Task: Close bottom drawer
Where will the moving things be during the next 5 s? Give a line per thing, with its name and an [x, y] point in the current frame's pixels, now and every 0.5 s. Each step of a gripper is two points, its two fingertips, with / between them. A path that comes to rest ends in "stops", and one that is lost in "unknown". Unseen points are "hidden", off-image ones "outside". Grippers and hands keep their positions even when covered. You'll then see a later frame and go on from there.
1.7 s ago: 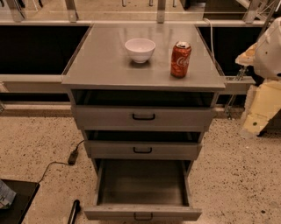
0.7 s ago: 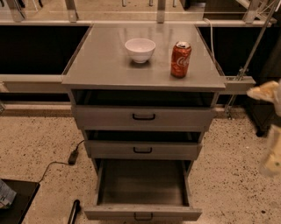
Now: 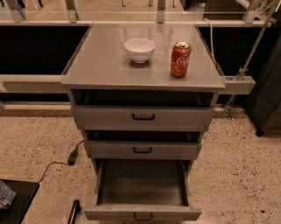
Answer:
robot gripper: outside outside outside [252, 218]/[259, 222] [223, 218]/[231, 222] [194, 219]/[203, 222] [187, 220]/[193, 222] outside outside outside outside

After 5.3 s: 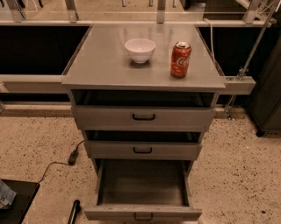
grey drawer with black handle: [143, 189] [143, 189] [143, 189] [143, 189] [143, 189] [143, 189] [143, 186] [143, 176] [143, 170] [143, 167] [144, 161]
robot gripper: [198, 221]/[187, 222] [195, 220]/[181, 222] [184, 220]/[168, 222] [180, 218]/[164, 222] [177, 218]/[160, 222] [171, 216]/[155, 222] [169, 212]/[152, 222] [176, 202]/[160, 222] [180, 195]/[163, 221] [181, 190]/[164, 217] [181, 181]/[163, 206]

